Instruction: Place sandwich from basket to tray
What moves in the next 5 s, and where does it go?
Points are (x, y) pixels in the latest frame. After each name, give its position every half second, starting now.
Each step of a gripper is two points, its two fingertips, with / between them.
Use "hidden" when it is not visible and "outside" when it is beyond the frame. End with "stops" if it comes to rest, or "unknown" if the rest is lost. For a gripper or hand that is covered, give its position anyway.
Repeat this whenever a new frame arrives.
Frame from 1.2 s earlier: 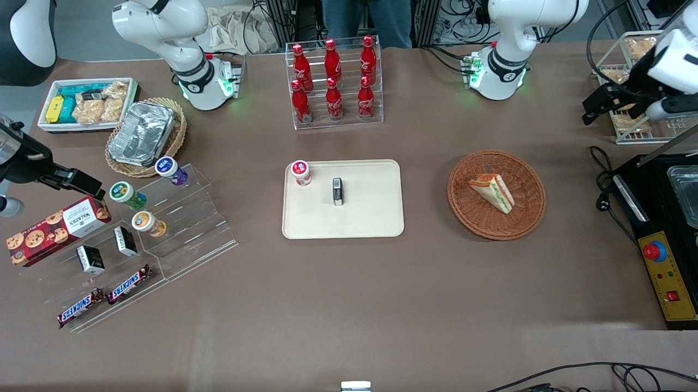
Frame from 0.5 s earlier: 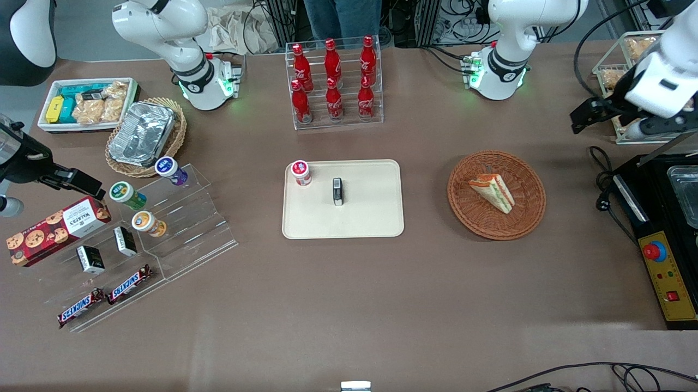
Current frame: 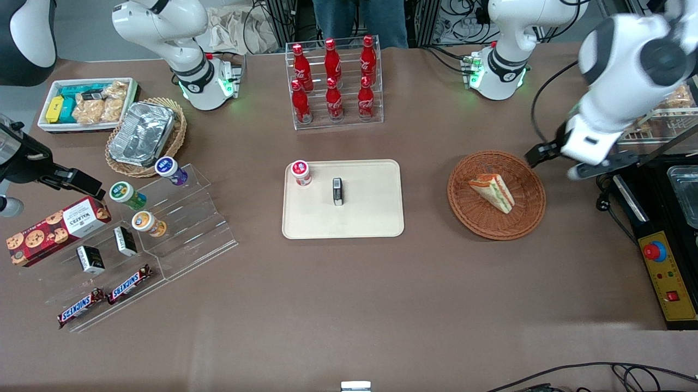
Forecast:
wrapped triangular sandwich: (493, 192) (493, 192) (493, 192) (493, 192) (492, 193) (494, 188) (521, 172) (549, 157) (532, 155) (504, 157) (471, 169)
gripper: (532, 165)/(565, 155) (504, 180)/(530, 164) (494, 196)/(515, 178) (484, 195)/(503, 179) (485, 194)/(497, 184) (490, 189)/(495, 184) (522, 169)/(526, 166) (555, 149)/(561, 146) (556, 147)/(561, 144) (515, 147)/(521, 145) (470, 163)/(476, 162)

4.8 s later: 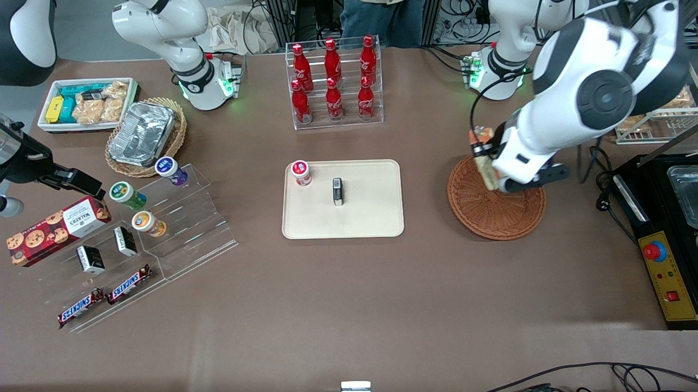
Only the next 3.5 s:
wrapped triangular sandwich: (485, 158) (443, 183) (402, 194) (386, 202) stops
gripper: (483, 153)/(489, 152) (438, 173)/(444, 172) (394, 180)/(399, 180) (378, 190)/(383, 191) (382, 191)/(390, 192) (395, 197)/(424, 196) (457, 184)/(491, 183) (532, 156)/(573, 155)

